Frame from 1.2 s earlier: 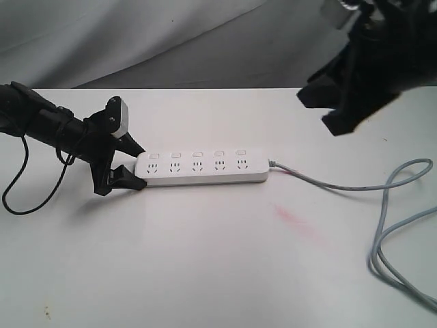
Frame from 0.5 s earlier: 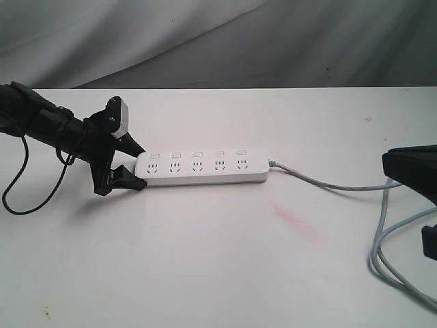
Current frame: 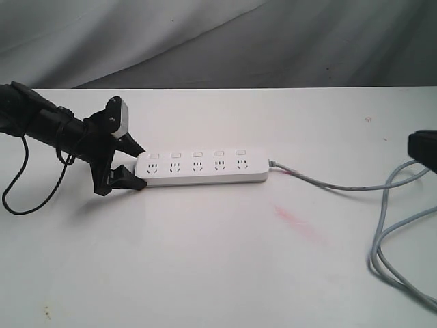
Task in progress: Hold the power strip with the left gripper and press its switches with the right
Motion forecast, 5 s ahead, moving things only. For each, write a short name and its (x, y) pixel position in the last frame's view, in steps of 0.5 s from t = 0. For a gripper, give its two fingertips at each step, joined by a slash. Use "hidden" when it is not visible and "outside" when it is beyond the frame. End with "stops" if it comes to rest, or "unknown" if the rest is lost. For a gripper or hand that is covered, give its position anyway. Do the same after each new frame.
robot's left gripper: (144, 155)/(145, 186) (144, 155)/(145, 186) (144, 155)/(145, 186) (144, 155)/(145, 186) (144, 155)/(145, 186) (144, 155)/(145, 186) (144, 155)/(145, 186) (144, 150)/(146, 192) (86, 78)/(106, 106) (11, 3)/outside outside
robot's right gripper: (422, 141)/(422, 141) outside outside outside outside stops

